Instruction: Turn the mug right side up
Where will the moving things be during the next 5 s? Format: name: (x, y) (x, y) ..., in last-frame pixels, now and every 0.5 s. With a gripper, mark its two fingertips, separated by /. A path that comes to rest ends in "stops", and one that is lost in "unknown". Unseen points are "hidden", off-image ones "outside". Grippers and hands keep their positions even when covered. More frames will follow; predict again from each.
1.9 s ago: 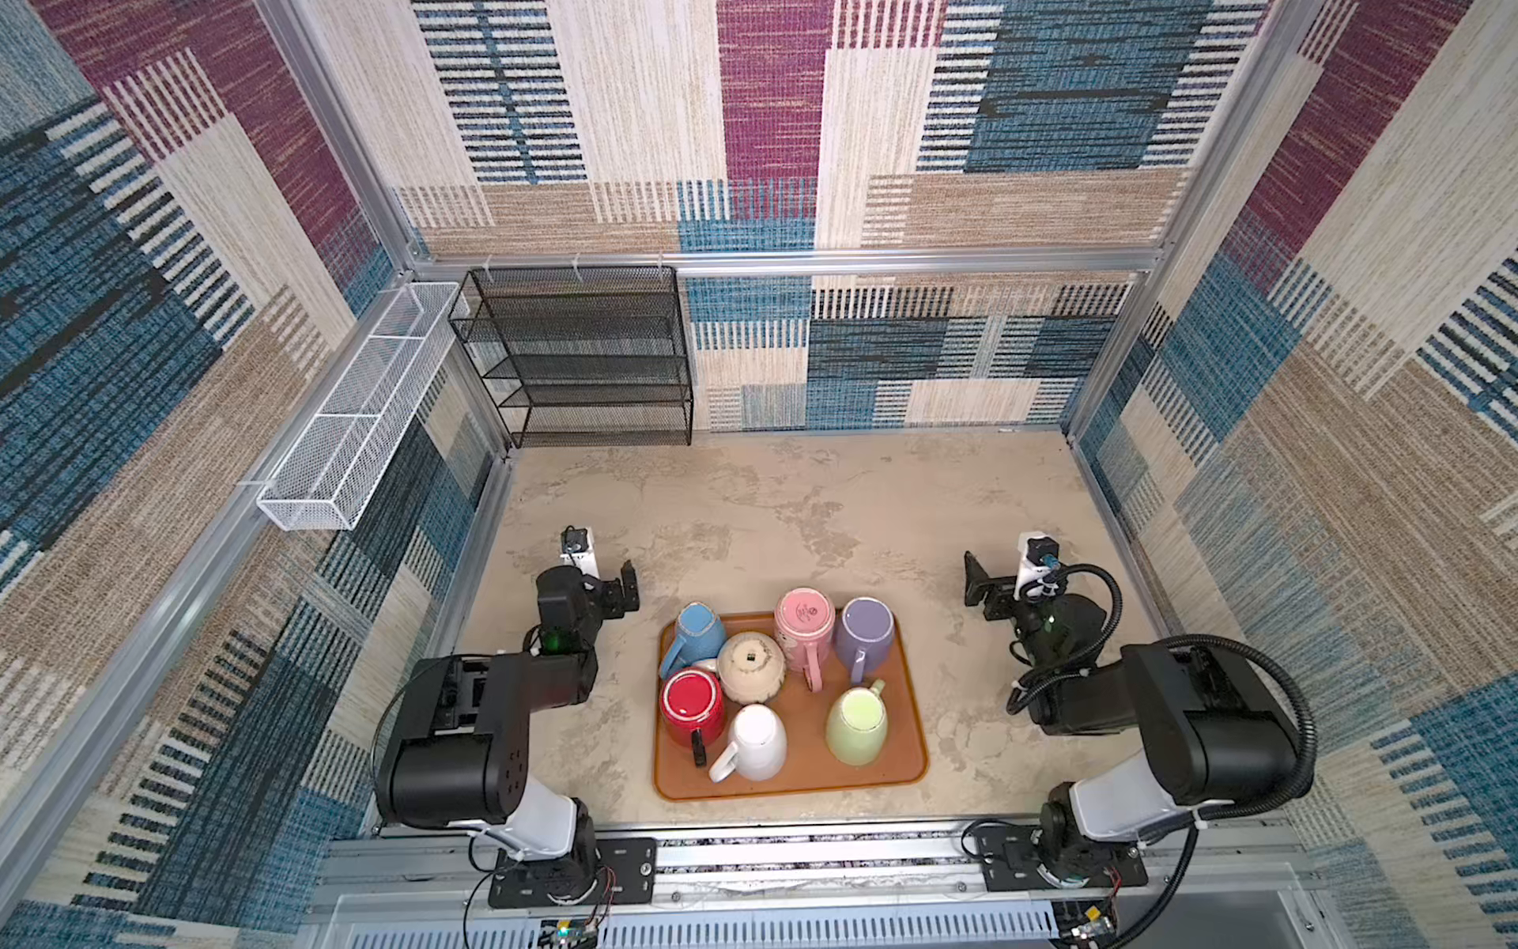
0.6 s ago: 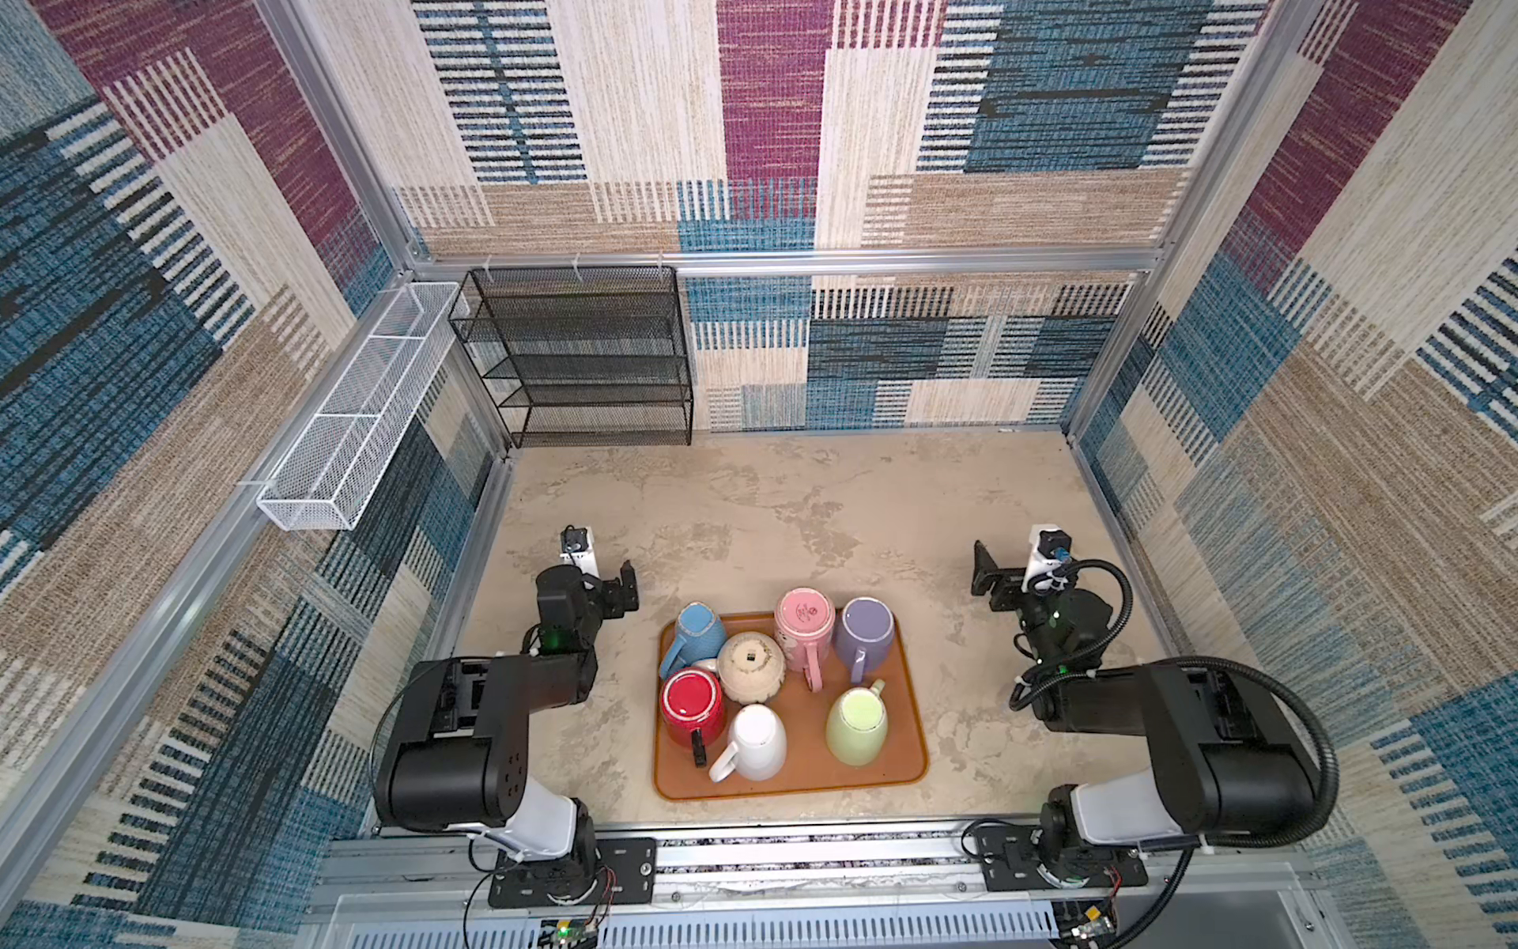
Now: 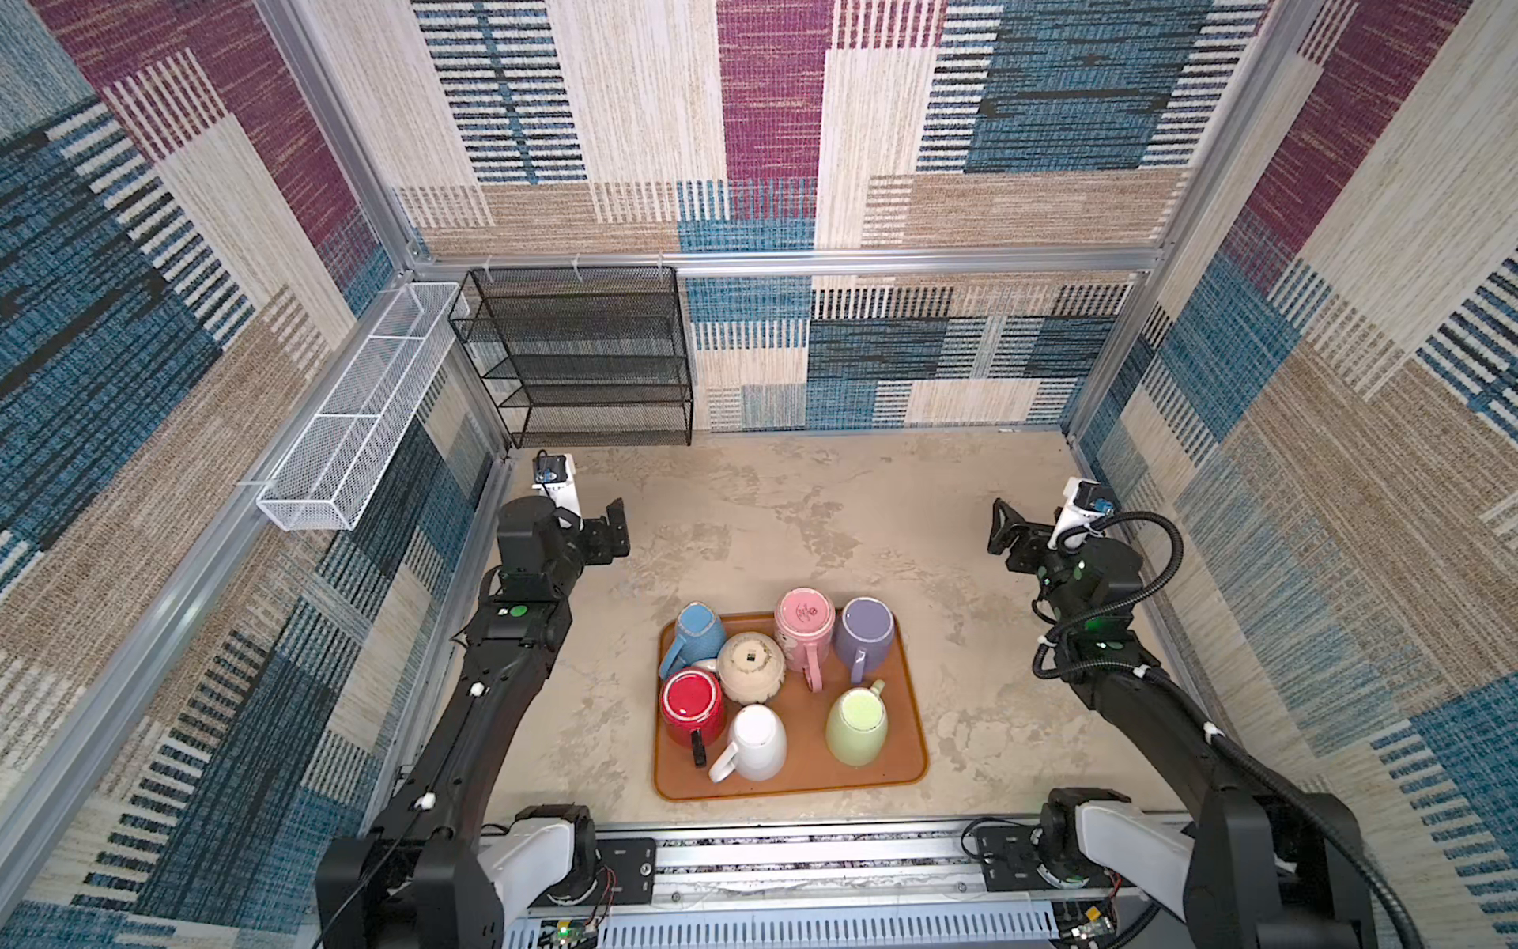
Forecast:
blue mug: (695, 636) (695, 636) (695, 636) (695, 636) (695, 636) (695, 636) (698, 635) (702, 633) (703, 621) (705, 573) (728, 515)
robot's left gripper: (558, 507)/(621, 504) (600, 549)/(650, 554) (628, 603)/(670, 618) (641, 635)/(674, 655) (659, 635)/(691, 655) (671, 639)/(696, 655) (677, 647)/(693, 657) (679, 647)/(687, 653) (675, 640)/(684, 645) (670, 591)/(680, 596) (706, 540)/(716, 543)
robot's right gripper: (996, 502)/(1054, 512) (940, 518)/(989, 514) (889, 566)/(927, 552) (889, 571)/(923, 554) (888, 573)/(921, 555) (888, 572)/(921, 555) (888, 572)/(920, 555) (888, 572)/(920, 555) (887, 573)/(919, 556) (883, 571)/(916, 555) (867, 584)/(893, 563)

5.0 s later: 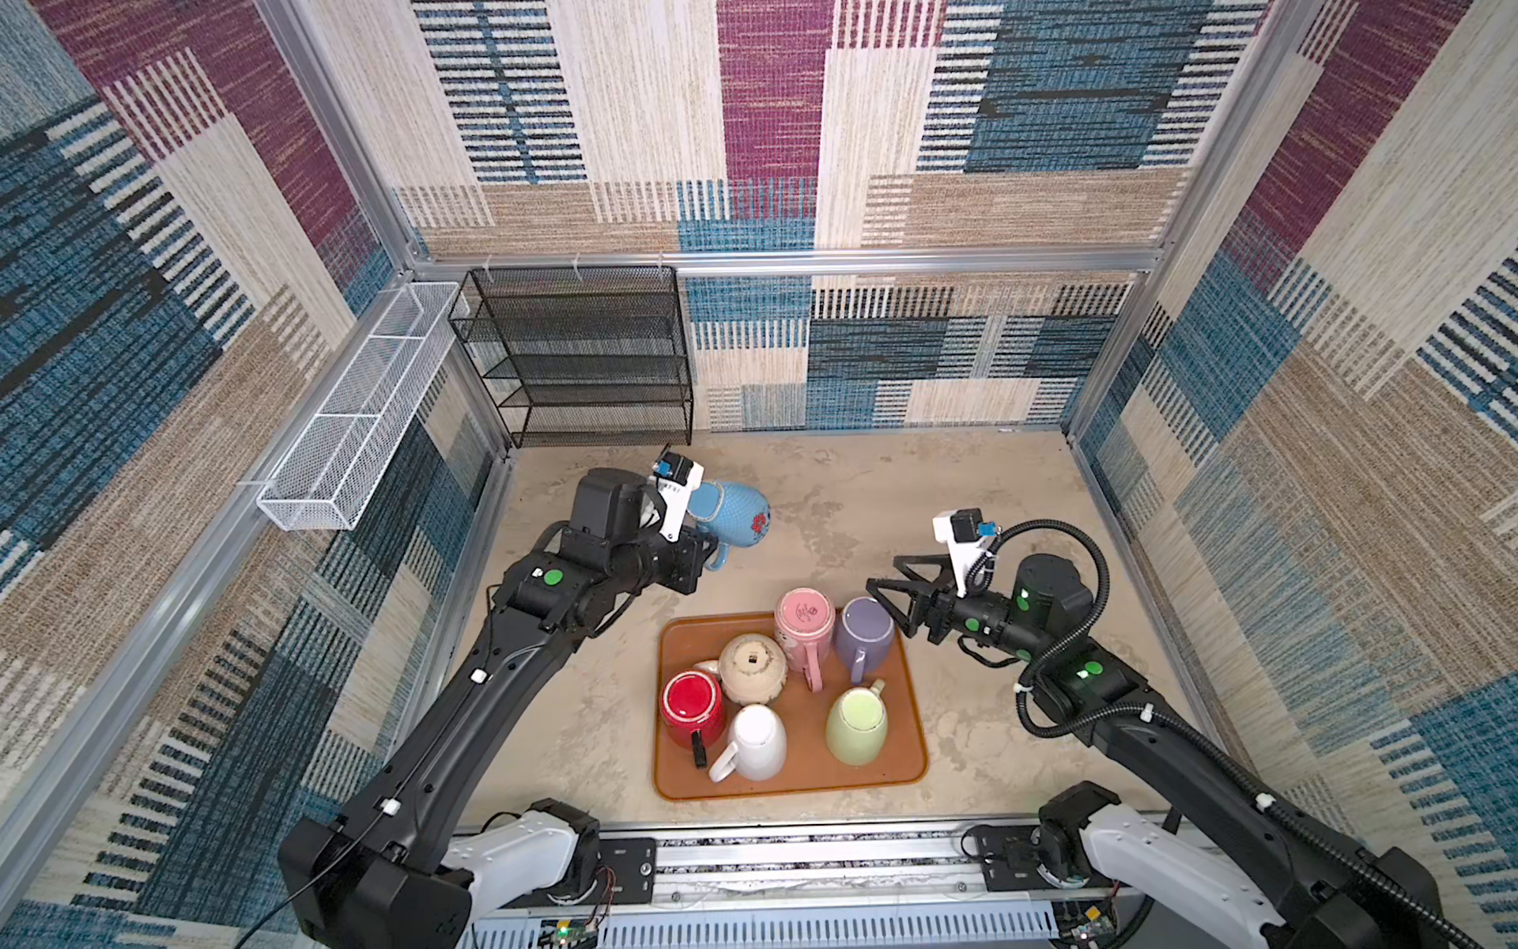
blue mug: (728, 515) (765, 466) (791, 429) (800, 410) (807, 402) (814, 401) (813, 406) (842, 406) (897, 429) (939, 463) (963, 484)
robot's left gripper: (706, 539)/(716, 543) (760, 483)/(767, 485) (782, 457)/(786, 459) (789, 444)/(792, 446) (799, 437)/(802, 439) (810, 437)/(812, 440) (808, 444)/(812, 448) (775, 448)/(794, 456) (691, 501)/(743, 502) (630, 582)/(693, 576) (604, 618)/(670, 605)
robot's right gripper: (867, 584)/(893, 563) (853, 583)/(861, 553) (847, 525)/(844, 498) (835, 478)/(828, 456) (825, 454)/(819, 441) (821, 446)/(818, 441) (820, 449)/(819, 446) (848, 447)/(849, 446) (895, 464)/(901, 464) (936, 494)/(945, 494) (960, 515)/(969, 515)

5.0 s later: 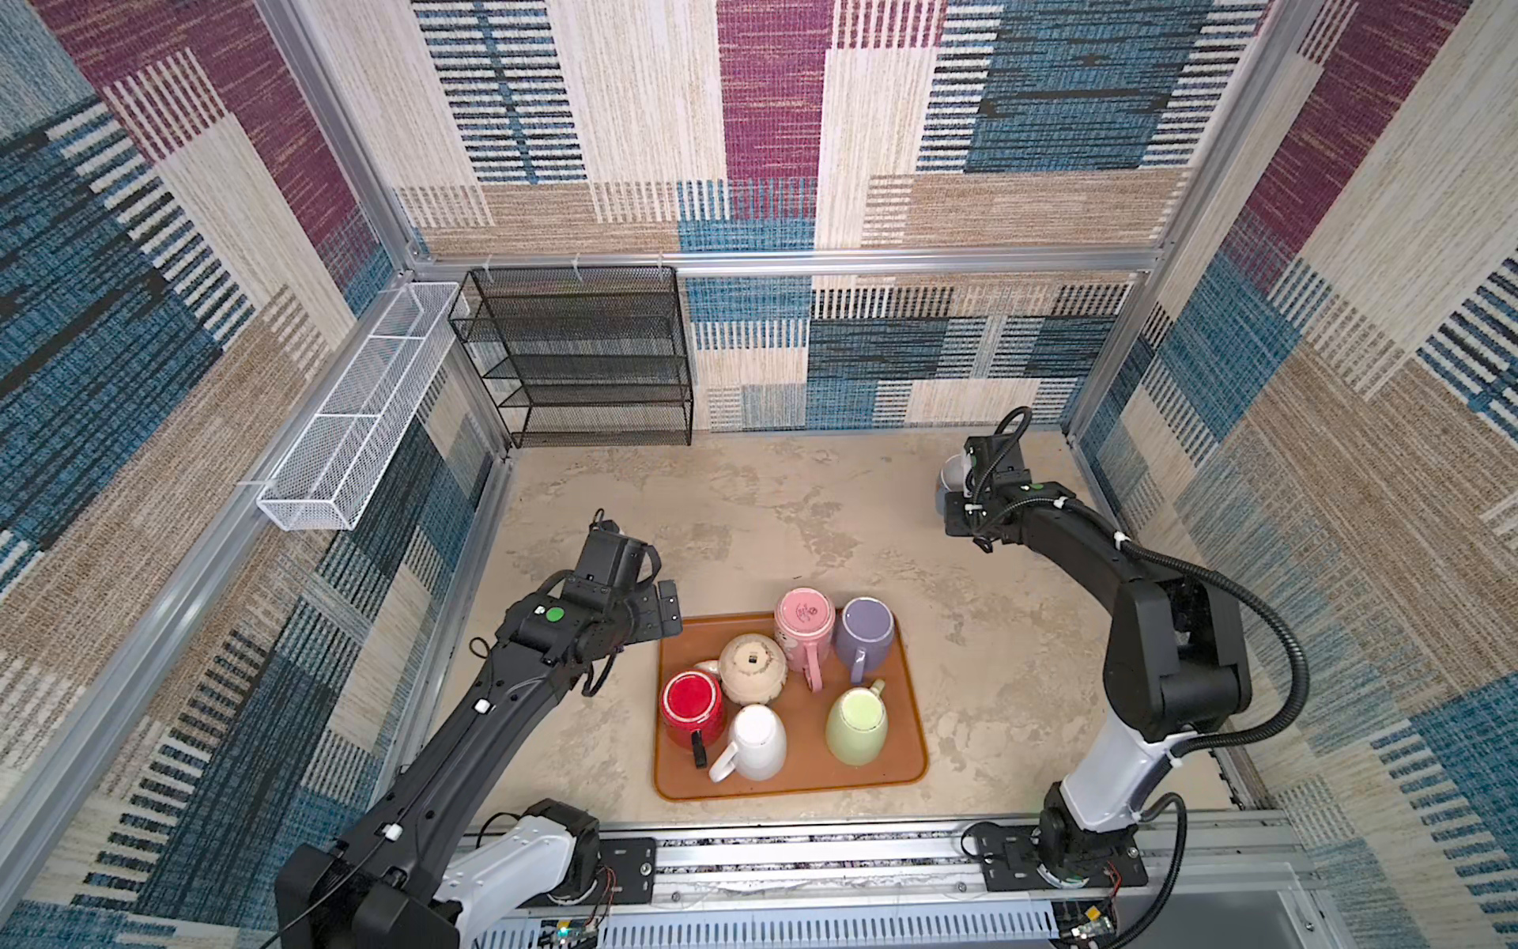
robot's left gripper: (604, 618)/(670, 605) (600, 623)/(667, 610) (596, 622)/(663, 610) (607, 627)/(654, 620) (630, 652)/(653, 648) (652, 659)/(673, 653) (655, 665)/(671, 660) (660, 661)/(664, 661) (659, 659)/(663, 658) (660, 657)/(663, 657) (670, 625)/(673, 624)
robot's right gripper: (960, 515)/(969, 515) (981, 524)/(990, 525) (977, 531)/(996, 532) (973, 516)/(1007, 519) (912, 536)/(941, 537) (892, 534)/(916, 532) stops

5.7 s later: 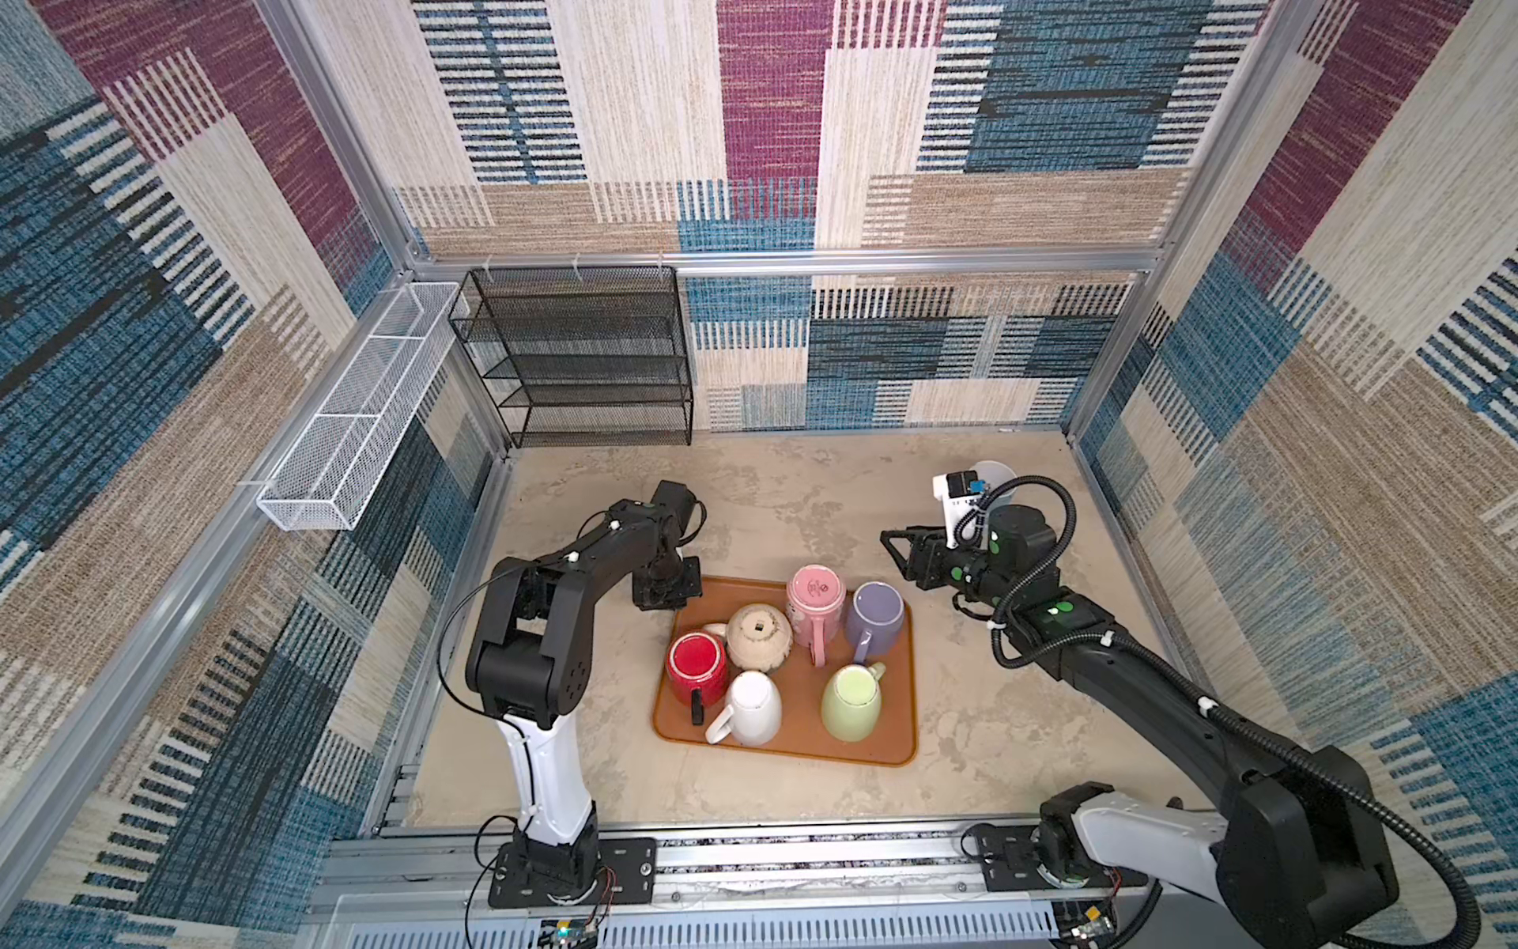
robot's left gripper: (676, 606)/(679, 605) (660, 576)/(681, 572) (653, 604)/(676, 600) (662, 663)/(685, 661) (664, 696)/(694, 696) (673, 698)/(706, 698) (676, 699)/(695, 699) (678, 700)/(691, 701) (681, 700)/(690, 700) (682, 695)/(691, 695) (689, 670)/(698, 671)
robot's right gripper: (881, 536)/(905, 533) (878, 533)/(903, 529) (885, 540)/(911, 536) (878, 549)/(905, 545) (876, 552)/(904, 547) (875, 553)/(904, 548) (875, 553)/(904, 549) (875, 554)/(903, 549) (876, 558)/(904, 553) (871, 583)/(895, 579) (868, 614)/(891, 615)

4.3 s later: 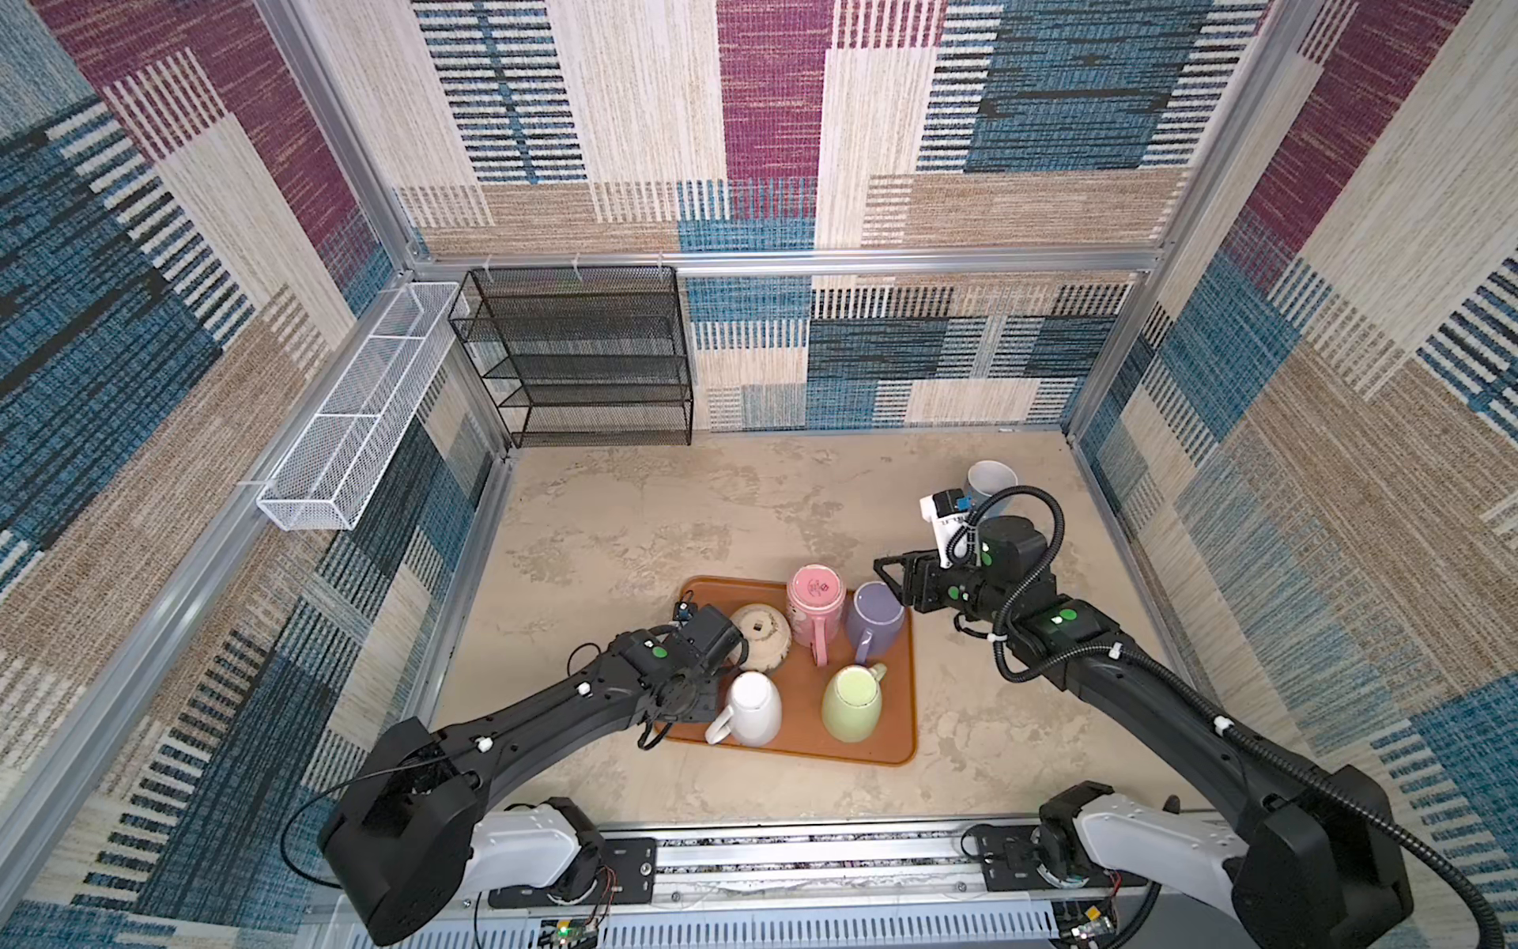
red mug: (697, 671) (702, 656) (714, 626) (738, 558) (761, 512) (776, 493) (786, 481) stops
robot's left gripper: (681, 699)/(690, 699) (684, 679)/(693, 680) (694, 659)/(704, 660) (726, 596)/(734, 596) (757, 551)/(764, 550) (777, 525)/(783, 524) (786, 520)/(791, 520) (787, 521)/(792, 520) (787, 516)/(792, 516) (786, 514)/(790, 514) (780, 527)/(791, 526)
robot's right gripper: (874, 565)/(901, 560) (872, 600)/(895, 600) (869, 609)/(890, 606) (859, 601)/(871, 592) (845, 577)/(847, 565) (816, 556)/(813, 548) (804, 538)/(800, 532) (799, 525)/(796, 522) stops

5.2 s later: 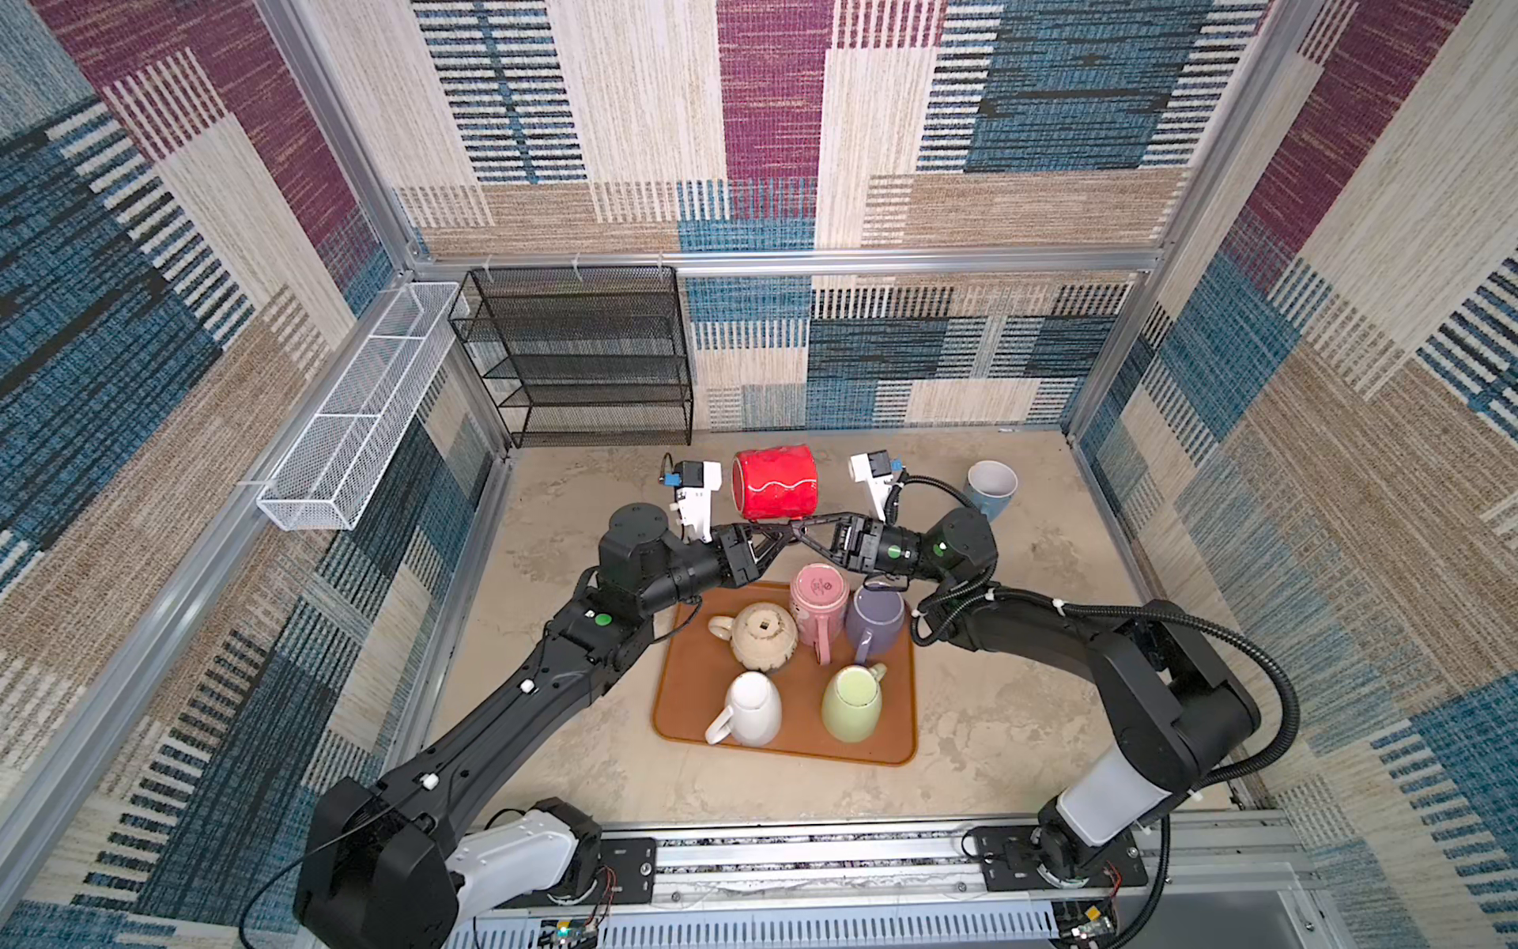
red mug: (776, 486) (802, 481) (837, 473) (875, 482) (899, 482) (913, 486) (923, 493) (933, 499) stops
robot's left gripper: (777, 532)/(792, 531) (757, 544)/(785, 544) (701, 566)/(756, 572) (661, 581)/(725, 589) (660, 609)/(723, 623) stops
robot's right gripper: (790, 526)/(789, 525) (814, 524)/(814, 524) (852, 508)/(856, 508) (884, 515)/(890, 516) (906, 509)/(914, 509) (922, 511)/(931, 511) (933, 517)/(942, 517) (941, 519)/(949, 518) (942, 527)/(950, 526) (936, 528)/(956, 526) (927, 516)/(964, 511)

